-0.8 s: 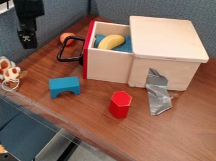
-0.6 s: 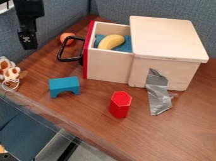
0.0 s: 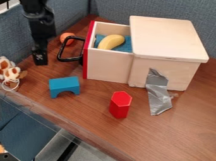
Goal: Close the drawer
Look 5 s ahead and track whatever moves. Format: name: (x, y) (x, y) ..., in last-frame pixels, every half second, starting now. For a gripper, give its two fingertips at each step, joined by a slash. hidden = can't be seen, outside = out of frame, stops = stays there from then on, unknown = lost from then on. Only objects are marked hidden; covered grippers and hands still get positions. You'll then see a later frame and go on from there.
wooden drawer with red front: (107, 52) (107, 52) (108, 51) (110, 50) (117, 52) (127, 54) (134, 55) (137, 55) (138, 55) (140, 55) (150, 56)
blue arch block: (64, 87) (64, 87) (64, 87) (64, 87) (64, 87) (64, 89) (65, 92) stops
yellow toy banana: (111, 42) (111, 42) (112, 42) (114, 41) (120, 43) (129, 45) (137, 46) (140, 46) (140, 46) (140, 46) hidden
black robot gripper: (42, 64)/(51, 38) (49, 69)/(58, 43) (54, 70)/(63, 45) (58, 70)/(68, 45) (64, 74)/(74, 48) (71, 80)/(82, 54) (76, 86)/(89, 59) (80, 87)/(93, 59) (82, 85)/(94, 58) (84, 85)/(96, 58) (93, 87)/(105, 59)

